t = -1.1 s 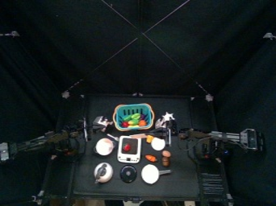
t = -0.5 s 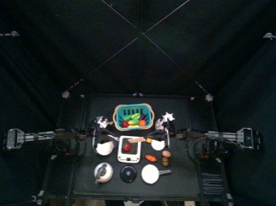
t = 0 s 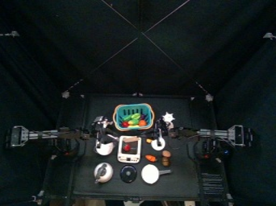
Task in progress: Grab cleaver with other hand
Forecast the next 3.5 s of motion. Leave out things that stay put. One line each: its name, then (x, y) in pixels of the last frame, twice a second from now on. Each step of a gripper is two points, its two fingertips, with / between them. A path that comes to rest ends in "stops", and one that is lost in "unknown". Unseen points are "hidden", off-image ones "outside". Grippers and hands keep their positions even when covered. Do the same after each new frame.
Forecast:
robot's left gripper: (116, 134)/(115, 143) (121, 135)/(119, 143) (122, 135)/(122, 143) (123, 136)/(122, 142) (123, 137)/(122, 140) stops
robot's right gripper: (145, 136)/(145, 134) (142, 135)/(142, 134) (142, 135)/(142, 134) (141, 135)/(141, 134) (140, 138)/(140, 136) (141, 140)/(141, 138) (141, 143)/(142, 141) (141, 145)/(141, 144)

